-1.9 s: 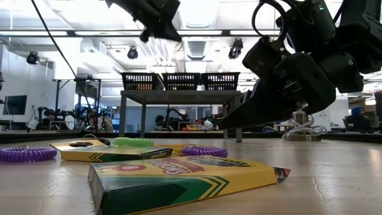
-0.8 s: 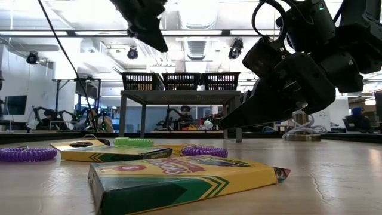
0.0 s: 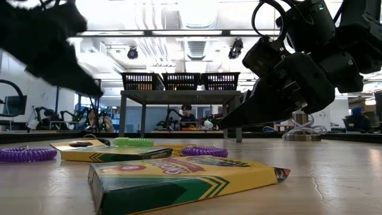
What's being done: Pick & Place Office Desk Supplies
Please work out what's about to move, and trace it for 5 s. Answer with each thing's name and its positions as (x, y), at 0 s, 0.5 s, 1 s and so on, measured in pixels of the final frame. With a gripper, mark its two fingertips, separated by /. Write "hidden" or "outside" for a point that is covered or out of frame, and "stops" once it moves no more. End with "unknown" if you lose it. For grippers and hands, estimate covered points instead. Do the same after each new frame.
black spiral coil keychain: (90, 143) (90, 143) (90, 143) (95, 142) (160, 90) (174, 109) (173, 112) (180, 99) (199, 66) (211, 45) hidden
robot's left gripper: (102, 96)/(103, 96) (83, 134)/(85, 127) (90, 137)/(91, 132) (104, 139)/(104, 138) (155, 84)/(155, 84) (169, 101)/(169, 101) (165, 105)/(165, 106) (167, 103)/(168, 103) (145, 104)/(148, 108) (124, 107)/(128, 110) (120, 112)/(124, 116)
robot's right gripper: (220, 126)/(219, 127) (220, 125)/(218, 126) (219, 125)/(218, 126) (219, 125)/(218, 126) (213, 107)/(211, 110) (201, 108)/(202, 114) (179, 117)/(184, 120) (174, 112)/(176, 114) (197, 82)/(198, 82) (215, 59)/(216, 60) (208, 71)/(213, 72)

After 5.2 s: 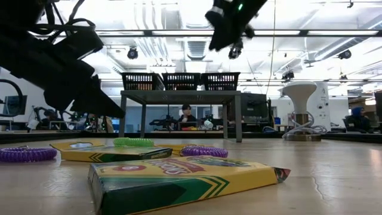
yellow and green crayon box: (112, 152) (112, 152) (112, 152) (112, 152) (112, 152) (112, 152) (112, 152) (117, 150) (133, 135) (148, 99) (152, 40)
purple spiral coil keychain: (26, 154) (26, 154) (26, 154) (26, 154) (26, 154) (36, 153) (44, 153) (49, 153) stops
robot's left gripper: (120, 111)/(124, 116) (133, 88)/(135, 90) (142, 91)/(145, 90) (121, 99)/(112, 102) (105, 105)/(91, 107) (49, 135)/(8, 146) (80, 130)/(53, 149) (95, 129)/(70, 149) (89, 129)/(80, 135) (112, 41)/(111, 41) outside
robot's right gripper: (210, 51)/(215, 51) (225, 43)/(226, 45) (221, 91)/(222, 90) (172, 79)/(176, 81) (188, 91)/(192, 96) (166, 106)/(171, 112) (168, 116)/(172, 119) (168, 117)/(172, 119) (170, 118)/(173, 120) (193, 90)/(194, 92) (211, 87)/(212, 85)

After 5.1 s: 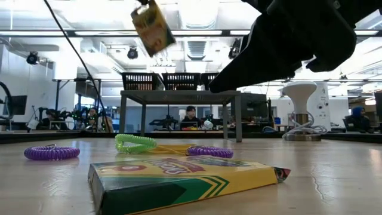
yellow and green crayon box: (153, 29) (144, 54) (139, 66) (137, 71) (135, 74) (135, 74) (135, 74) (135, 74) (135, 73) (140, 70) (143, 69)
robot's left gripper: (148, 7)/(148, 7) (145, 37)/(145, 37) (140, 52)/(140, 52) (143, 53)/(142, 54) (146, 48)/(144, 52) (123, 44)/(118, 45) (134, 46)/(129, 49) (133, 62)/(130, 65) (135, 61)/(135, 61) (144, 49)/(144, 50) (143, 52)/(143, 52)
robot's right gripper: (212, 88)/(213, 86) (215, 93)/(215, 89) (214, 92)/(215, 89) (214, 92)/(214, 89) (214, 92)/(214, 89) (216, 96)/(217, 92) stops

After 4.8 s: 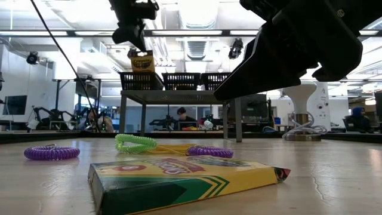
robot's left gripper: (144, 51)/(144, 51) (145, 54)/(145, 54) (147, 57)/(147, 57) (150, 62)/(150, 63) (141, 46)/(141, 52) (106, 64)/(107, 65) (124, 79)/(124, 79) (116, 61)/(116, 61) (100, 39)/(100, 39) (49, 24)/(49, 23) (91, 49)/(90, 49)
robot's right gripper: (217, 97)/(217, 93) (217, 97)/(217, 93) (217, 97)/(217, 93) (218, 99)/(218, 95) (219, 101)/(219, 96) (218, 98)/(218, 94) (218, 98)/(218, 94) (215, 94)/(218, 92) (218, 102)/(226, 102) (211, 138)/(215, 136) (206, 150)/(207, 148)

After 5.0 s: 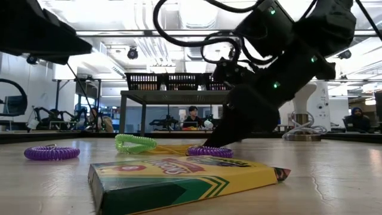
large yellow rubber band: (179, 148) (179, 148) (180, 148) (185, 140) (195, 120) (206, 100) (212, 88) (213, 87) (206, 77) (193, 58) (180, 57)
robot's left gripper: (91, 49)/(90, 49) (106, 66)/(105, 66) (107, 69)/(106, 69) (107, 70)/(106, 70) (116, 54)/(116, 54) (186, 24)/(184, 17) (211, 56)/(214, 55) (210, 58)/(211, 58) (210, 57)/(210, 57) (194, 10)/(194, 10) (184, 42)/(184, 42)
robot's right gripper: (206, 150)/(207, 148) (198, 75)/(198, 75) (178, 122)/(181, 123) (177, 138)/(178, 137) (198, 48)/(198, 48) (219, 58)/(219, 58) (215, 52)/(215, 52) (214, 53)/(214, 53) (218, 62)/(219, 62) (256, 93)/(258, 93) (267, 97)/(269, 97)

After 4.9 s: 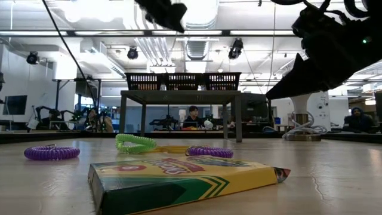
purple spiral coil keychain: (210, 153) (210, 153) (210, 153) (210, 153) (210, 153) (204, 151) (204, 49) (214, 54) (218, 81) (218, 85) (218, 85)
robot's left gripper: (184, 32)/(184, 33) (180, 54)/(182, 54) (167, 48)/(172, 48) (154, 41)/(153, 36) (121, 44)/(112, 36) (122, 48)/(114, 41) (122, 49)/(115, 41) (123, 50)/(117, 42) (123, 50)/(117, 43) (122, 52)/(115, 45) (138, 45)/(125, 44)
robot's right gripper: (267, 97)/(269, 97) (267, 97)/(269, 97) (267, 96)/(268, 96) (256, 95)/(257, 95) (212, 112)/(208, 117) (205, 167)/(201, 160) (203, 47)/(203, 47) (212, 52)/(212, 53) (214, 73)/(216, 76) (212, 37)/(216, 41) (277, 39)/(269, 53)

